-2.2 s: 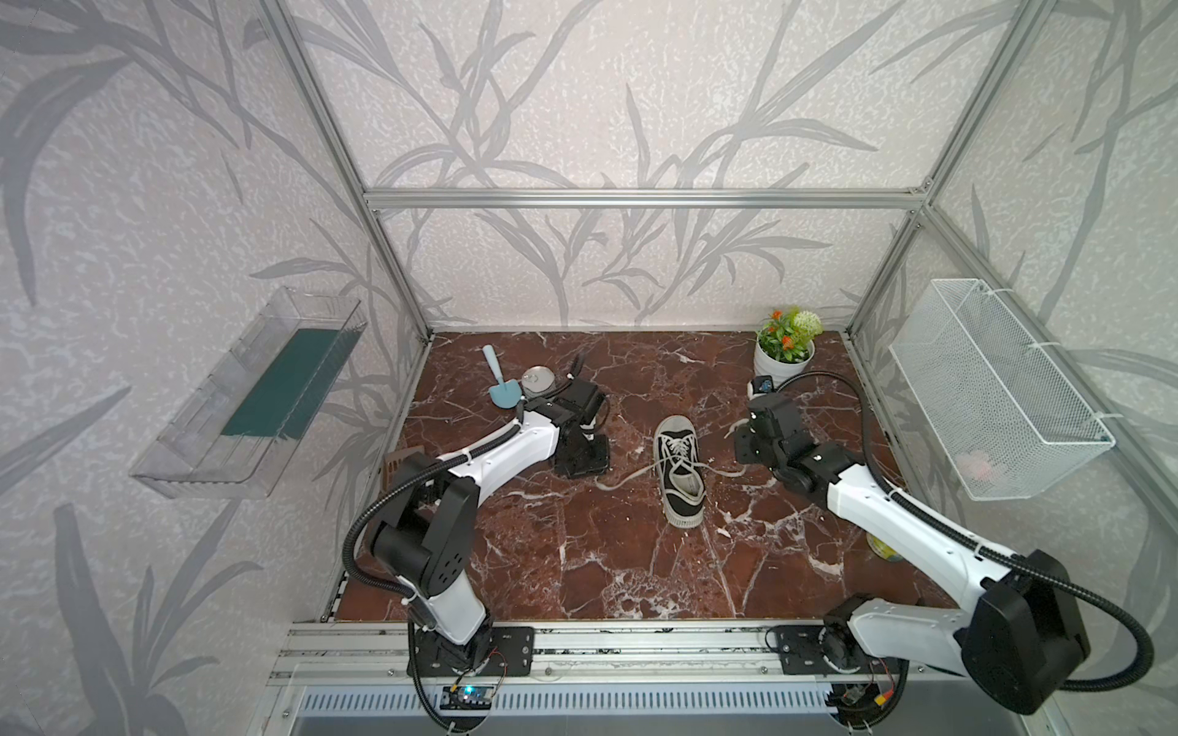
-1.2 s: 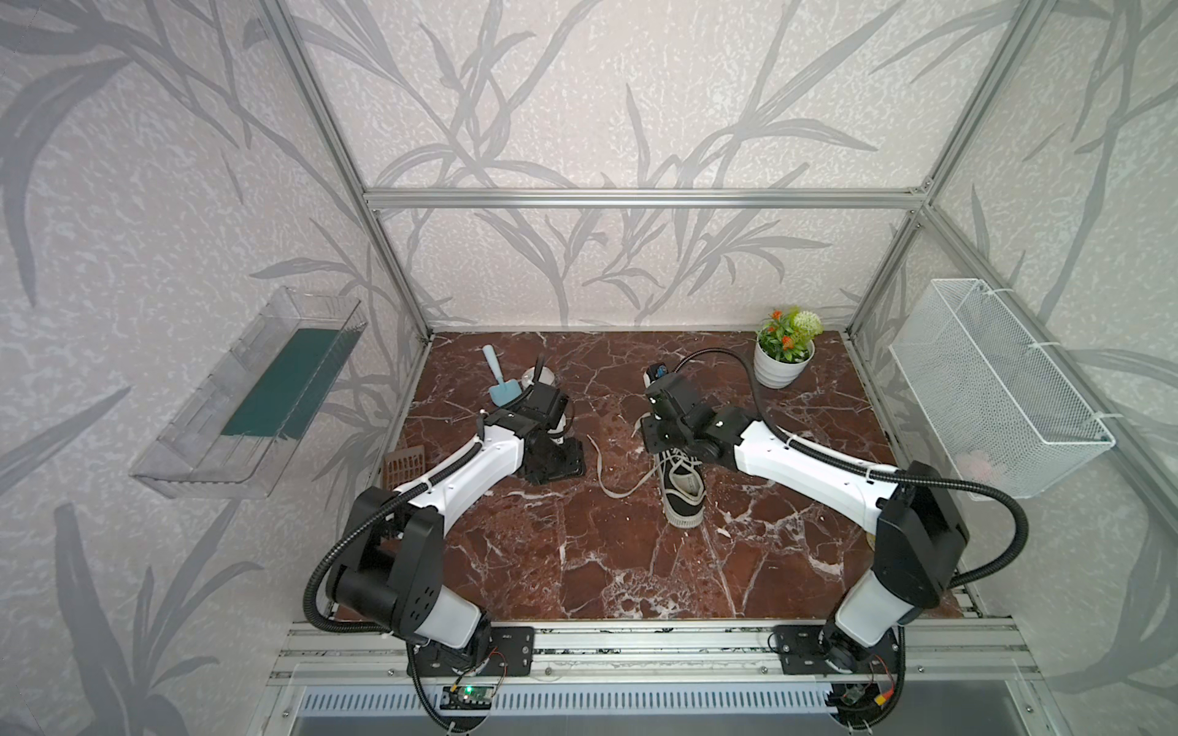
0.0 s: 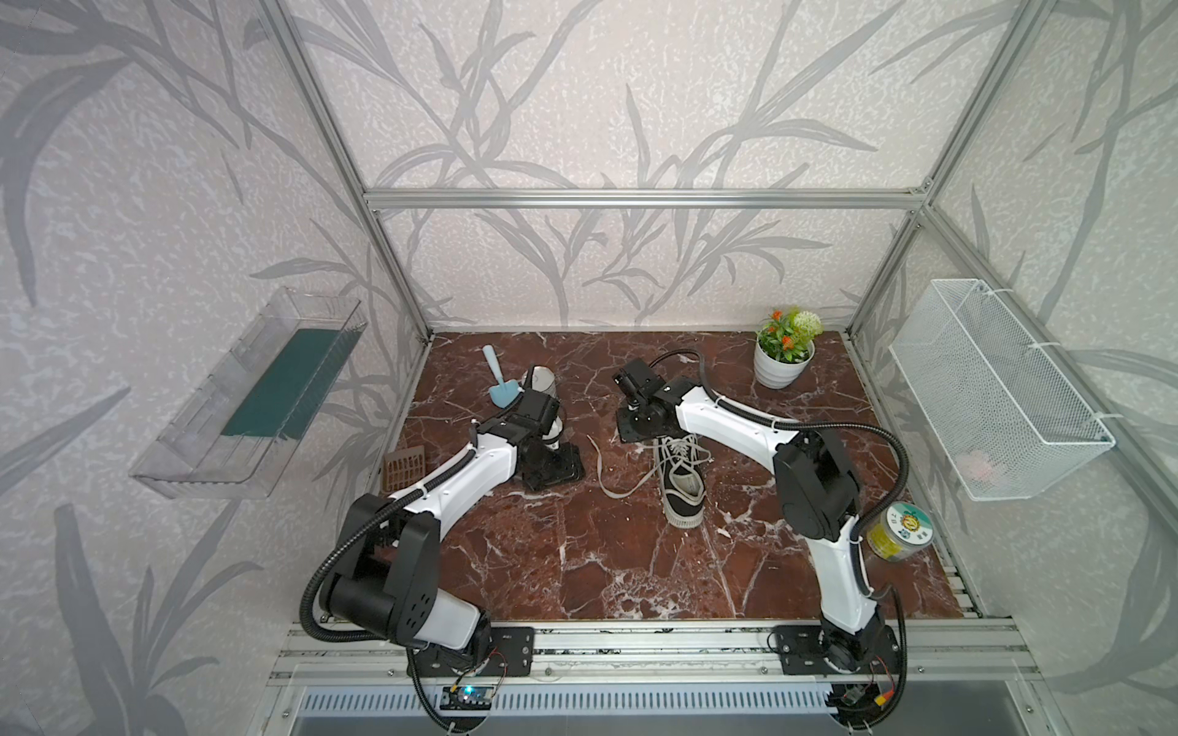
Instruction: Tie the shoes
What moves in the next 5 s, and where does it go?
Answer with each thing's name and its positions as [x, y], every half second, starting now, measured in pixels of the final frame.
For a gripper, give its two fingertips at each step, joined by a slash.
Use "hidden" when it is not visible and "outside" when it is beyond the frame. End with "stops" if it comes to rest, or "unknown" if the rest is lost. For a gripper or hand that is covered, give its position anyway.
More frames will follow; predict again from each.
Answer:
left gripper: [580, 478]/[583, 467] [583, 477]/[587, 466] [587, 473]/[589, 462] [607, 469]/[611, 456] [635, 452]/[639, 441] [637, 444]/[640, 436] [636, 438]/[640, 433] [632, 441]/[636, 438] [627, 448]/[631, 444] [624, 453]/[628, 449] [624, 448]/[632, 436]
right gripper: [624, 442]/[620, 436] [628, 436]/[622, 431] [631, 438]/[624, 431] [675, 445]/[670, 434] [708, 444]/[703, 433] [708, 447]/[702, 436] [705, 452]/[699, 441] [706, 459]/[701, 448] stops

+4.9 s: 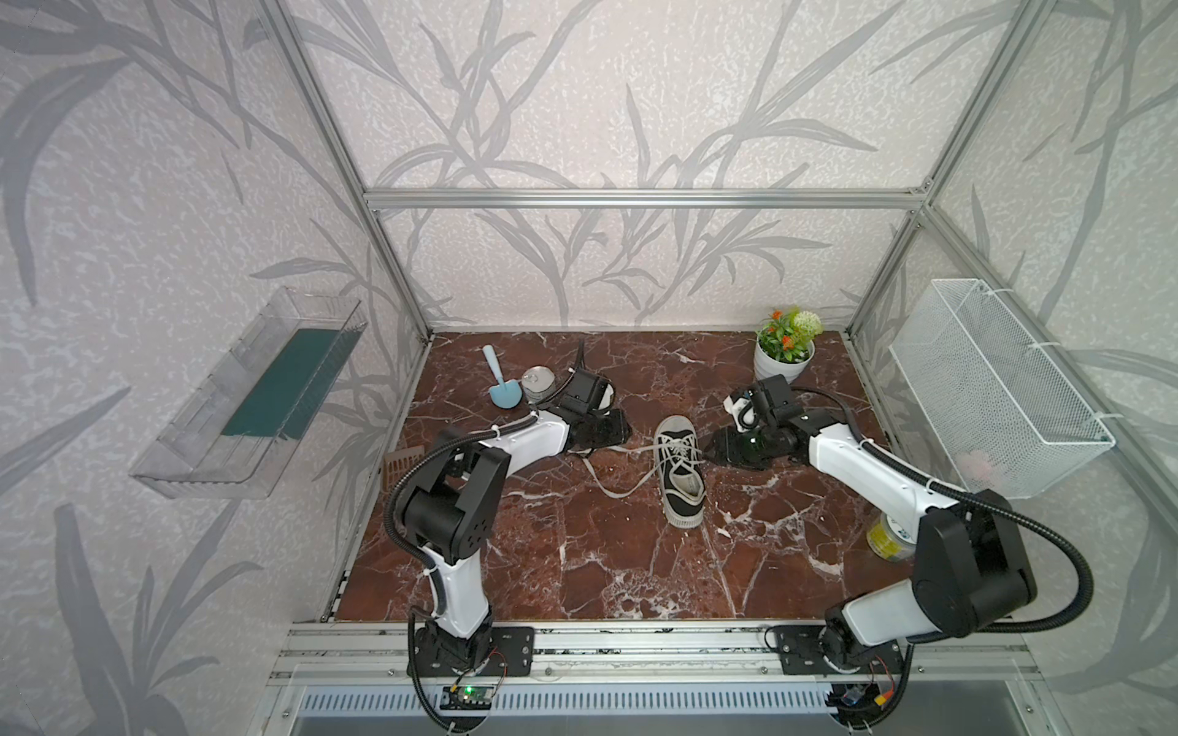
left gripper: [624, 443]/[631, 432] [626, 475]/[633, 462] [631, 489]/[640, 478] [637, 493]/[646, 484] [640, 496]/[646, 490] [651, 481]/[655, 476] [675, 447]/[681, 443] [680, 444]/[686, 441] [686, 442]/[691, 438] stops

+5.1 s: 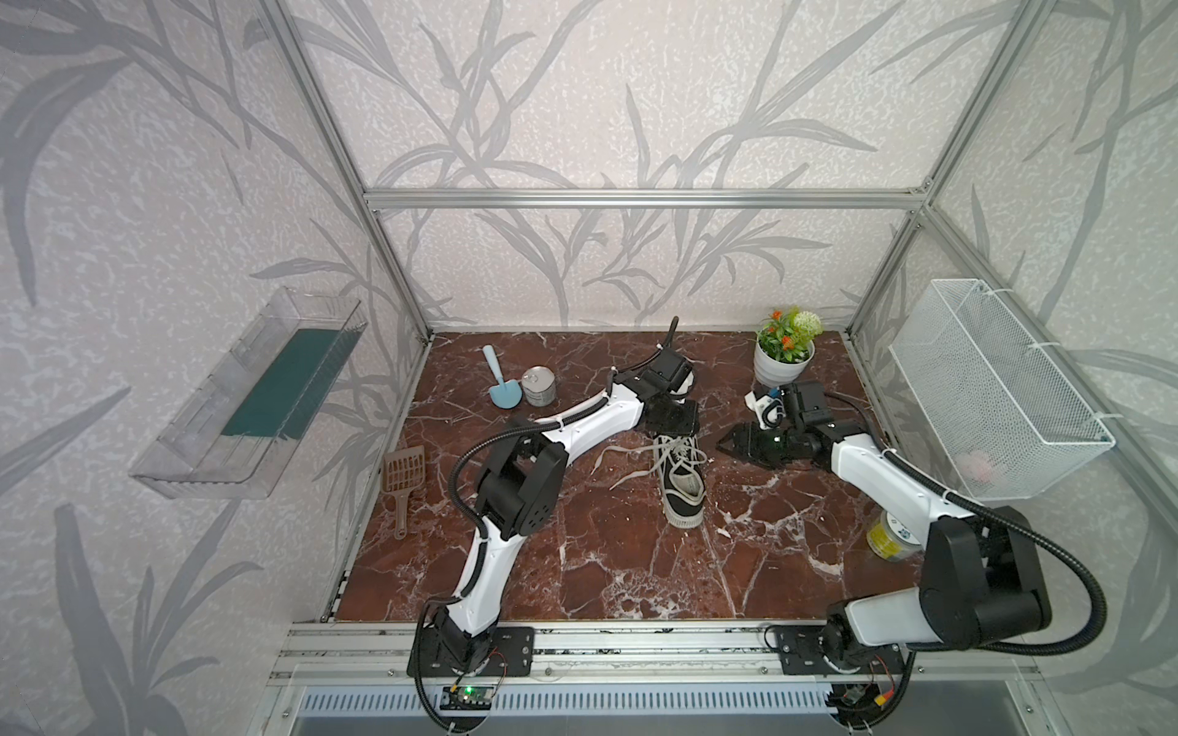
left gripper: [690, 436]/[696, 432] [692, 432]/[699, 427] [690, 421]/[699, 414] [644, 433]/[655, 426] [630, 449]/[640, 442] [632, 453]/[642, 445] [635, 453]/[645, 445] [639, 453]/[648, 445] [647, 455]/[656, 448] [650, 456]/[659, 449] [661, 458]/[670, 451]
right gripper: [718, 451]/[716, 442] [723, 453]/[722, 443] [723, 456]/[722, 447] [723, 460]/[722, 450] [721, 464]/[719, 455] [718, 468]/[716, 459] [715, 472]/[713, 463] [712, 477]/[710, 467] [707, 474]/[705, 465] [703, 469]/[701, 460] [699, 466]/[698, 456]

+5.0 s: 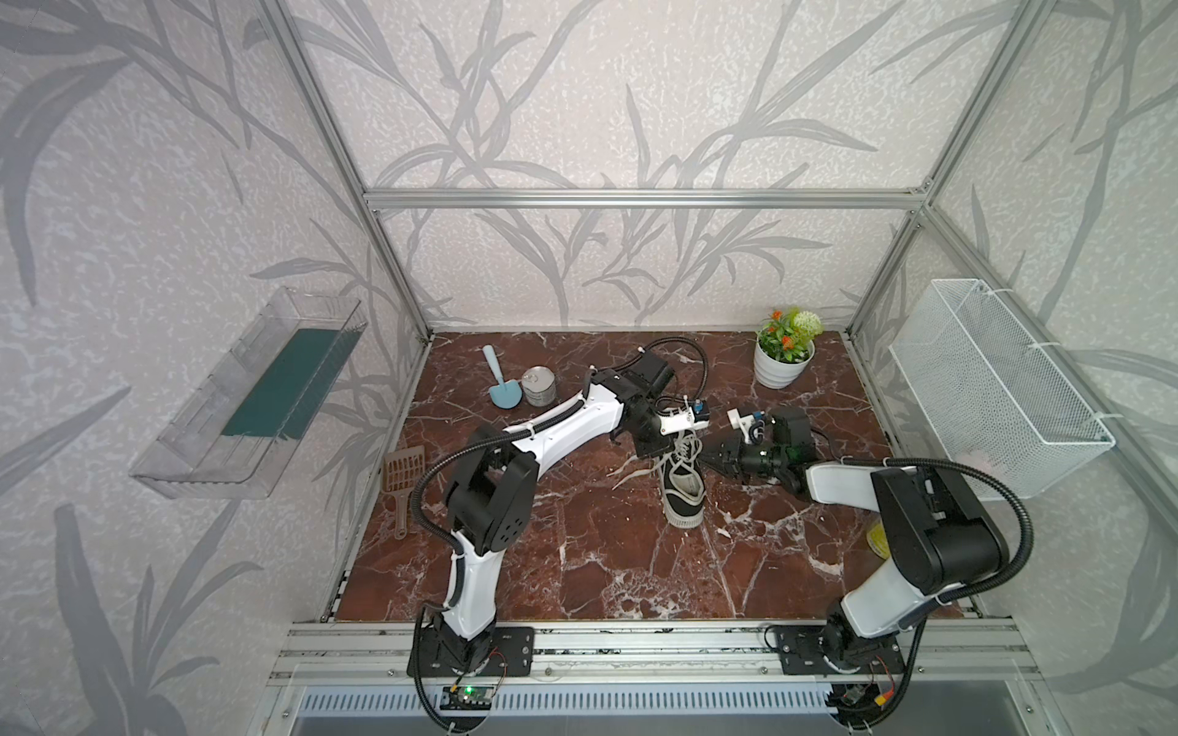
left gripper: [661, 458]/[670, 451] [665, 458]/[672, 451] [667, 459]/[674, 452] [670, 461]/[677, 453] [674, 462]/[681, 454] [672, 462]/[680, 454] [672, 460]/[679, 453] [667, 455]/[675, 448] [671, 446]/[680, 438] [677, 443]/[686, 435] [682, 442]/[692, 435]

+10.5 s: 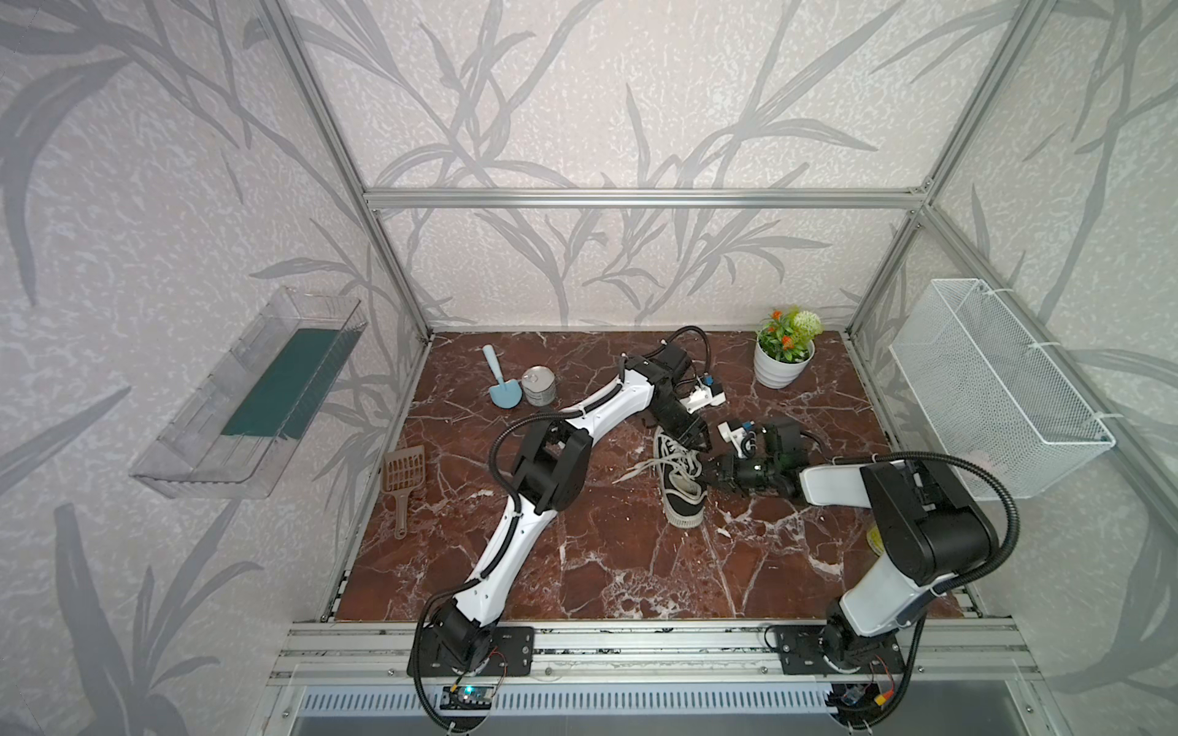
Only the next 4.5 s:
left gripper: [699, 451]/[705, 445] [696, 451]/[701, 445] [692, 442]/[698, 436] [685, 436]/[690, 431] [674, 429]/[679, 424] [660, 425]/[664, 420] [657, 425]/[660, 420] [654, 425]/[658, 420] [649, 427]/[653, 422] [644, 429]/[648, 423]
right gripper: [698, 482]/[696, 475] [696, 482]/[694, 477] [698, 480]/[696, 475] [699, 477]/[697, 471] [705, 471]/[704, 466] [709, 471]/[709, 466] [718, 475]/[718, 470] [727, 485]/[729, 480] [737, 492]/[739, 486] [742, 493]/[744, 488]

